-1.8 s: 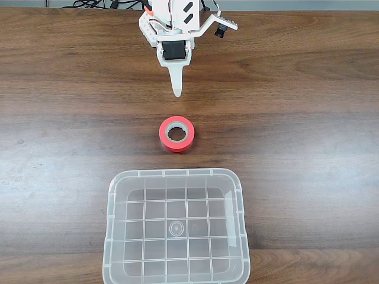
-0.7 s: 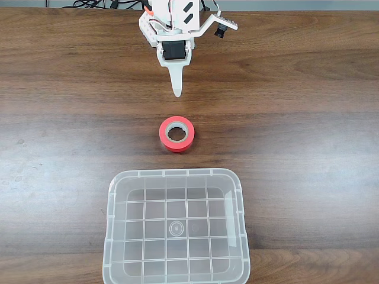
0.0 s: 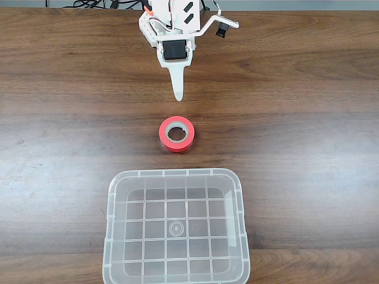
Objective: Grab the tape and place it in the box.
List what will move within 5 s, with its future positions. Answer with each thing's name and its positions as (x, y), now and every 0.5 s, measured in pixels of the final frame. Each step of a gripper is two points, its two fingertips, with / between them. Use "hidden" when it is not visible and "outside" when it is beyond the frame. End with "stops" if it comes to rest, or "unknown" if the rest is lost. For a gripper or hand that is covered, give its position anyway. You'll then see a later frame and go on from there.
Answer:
red tape roll: (176, 134) (176, 134) (176, 134) (176, 134) (177, 133) (177, 132) (175, 130) (176, 128) (176, 127) (176, 124) (176, 121)
gripper: (179, 103)/(179, 103) (168, 85)/(168, 85) (167, 87)/(167, 87) (168, 115)/(168, 115) (168, 123)/(168, 124) (173, 114)/(175, 129) (173, 108)/(175, 123) (173, 114)/(175, 123) (174, 115)/(174, 119) (174, 115)/(174, 118) (174, 111)/(174, 114)

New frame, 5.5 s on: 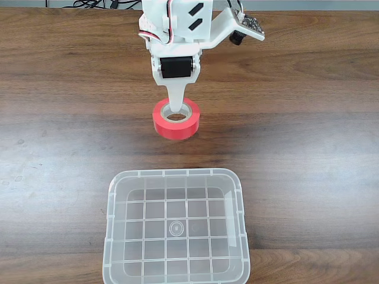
red tape roll: (176, 118) (190, 176) (196, 207) (197, 221) stops
gripper: (174, 107)/(175, 109) (181, 154)/(182, 158) (193, 190)/(194, 194) (192, 186)/(197, 202) (190, 176)/(191, 185) (188, 153)/(188, 153) (185, 91)/(185, 91) (183, 56)/(183, 56) (182, 85)/(182, 85) (171, 93)/(171, 93) (171, 93)/(171, 93)

